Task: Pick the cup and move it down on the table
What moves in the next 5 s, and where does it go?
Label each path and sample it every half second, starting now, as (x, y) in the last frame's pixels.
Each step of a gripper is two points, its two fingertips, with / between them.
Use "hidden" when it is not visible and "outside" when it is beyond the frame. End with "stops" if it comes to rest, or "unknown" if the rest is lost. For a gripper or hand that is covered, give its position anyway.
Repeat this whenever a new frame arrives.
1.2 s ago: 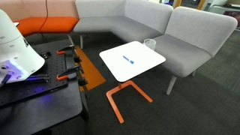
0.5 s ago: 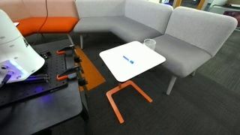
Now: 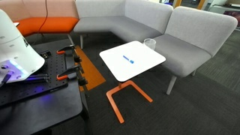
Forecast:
clear plastic cup: (149, 46) (149, 46) (149, 46) (149, 46) (149, 46) (149, 46) (148, 45) (144, 44) (136, 40) (124, 40) (113, 44)
gripper: outside outside (149, 24)/(144, 17) (151, 37)/(147, 30) (150, 47)/(147, 39) (150, 52)/(148, 43) (148, 51)/(148, 47) (148, 50)/(148, 49) (140, 45)/(140, 44) (122, 45)/(122, 44) (113, 49)/(113, 48)

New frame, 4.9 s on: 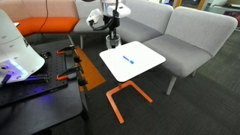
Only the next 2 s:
clear plastic cup: (114, 42) (113, 47) (116, 50) (118, 51) (118, 51)
gripper: (114, 48)/(114, 47) (112, 53)/(112, 52) (117, 55)/(117, 54) (119, 57)/(119, 54) (122, 44)/(120, 38)

